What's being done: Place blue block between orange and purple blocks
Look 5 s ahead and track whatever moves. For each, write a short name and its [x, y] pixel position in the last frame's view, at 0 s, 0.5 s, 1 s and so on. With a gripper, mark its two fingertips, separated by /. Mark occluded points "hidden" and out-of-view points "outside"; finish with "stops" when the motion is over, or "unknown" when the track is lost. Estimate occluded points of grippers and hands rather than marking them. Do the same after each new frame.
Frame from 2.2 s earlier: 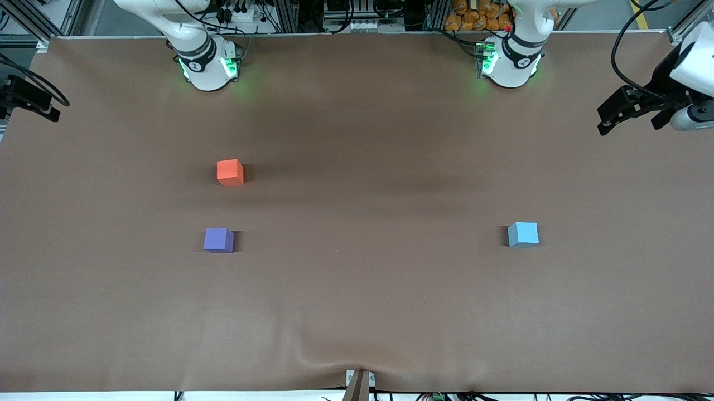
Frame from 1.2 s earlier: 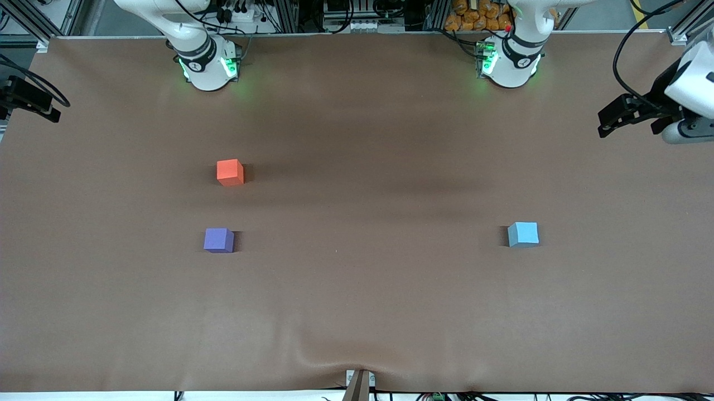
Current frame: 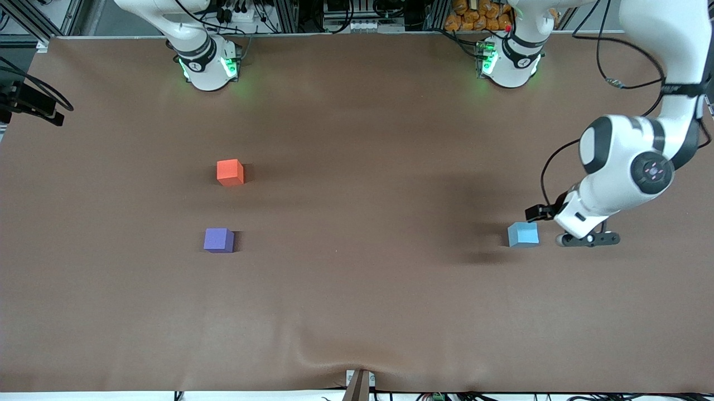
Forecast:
blue block: [523, 234] [523, 234] [519, 233] [461, 224] [402, 215] [348, 207] hidden hidden [334, 199] hidden hidden
robot's left gripper: [530, 220]/[563, 218] [518, 230]/[548, 229] [514, 232]/[538, 231] [499, 234]/[516, 235] [409, 221]/[425, 226] [337, 192]/[352, 198] [331, 188]/[345, 194] [337, 199]/[368, 208] [471, 217]/[514, 214] [589, 187]/[638, 180] [622, 146]/[672, 138]
robot's right gripper: [13, 119]/[62, 121] [14, 119]/[62, 122] [14, 120]/[62, 122] [15, 120]/[63, 123] [16, 121]/[64, 123] [34, 147]/[81, 149] [102, 204]/[142, 202] [179, 225]/[211, 220] [262, 216]/[291, 204] [316, 200]/[337, 177] [325, 205]/[342, 181]

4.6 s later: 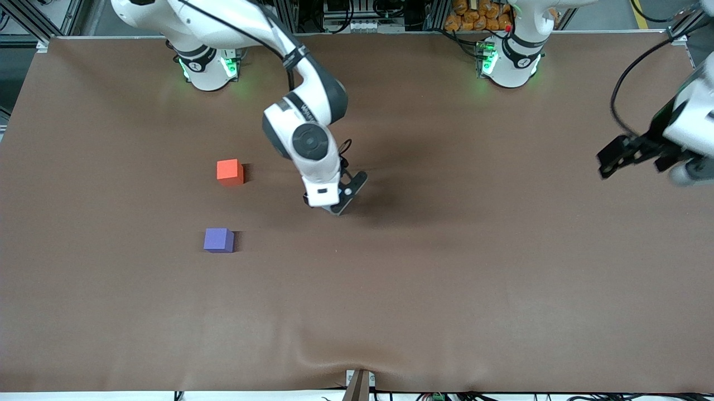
robot's left gripper: [604, 175]/[654, 168] [621, 145]/[671, 137] [619, 145]/[668, 137] stops
robot's right gripper: [318, 199]/[338, 176] [324, 207]/[341, 184] [323, 209]/[339, 186] [325, 208]/[338, 189] [310, 211]/[321, 199] [238, 208]/[256, 201] [232, 194]/[250, 195] [210, 198]/[227, 200] [211, 196]/[228, 197] [215, 199]/[231, 200] [211, 200]/[235, 201]

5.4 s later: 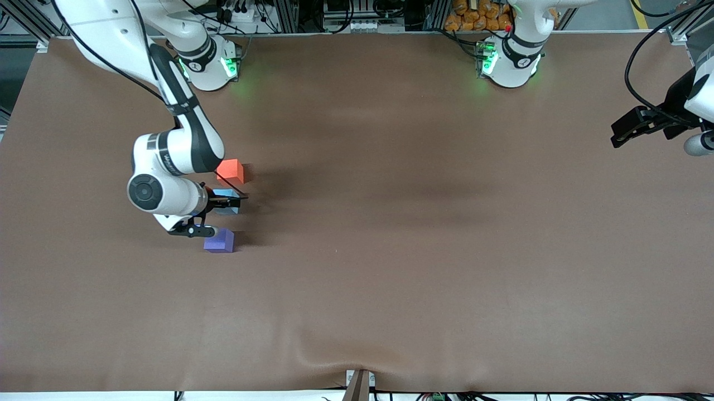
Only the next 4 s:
robot's right gripper: [206, 202]/[235, 203] [199, 206]/[229, 207] [176, 209]/[209, 210] [157, 200]/[192, 201] [112, 176]/[148, 176] [95, 154]/[131, 153] [81, 145]/[120, 145] [50, 122]/[93, 122] [26, 109]/[72, 109]

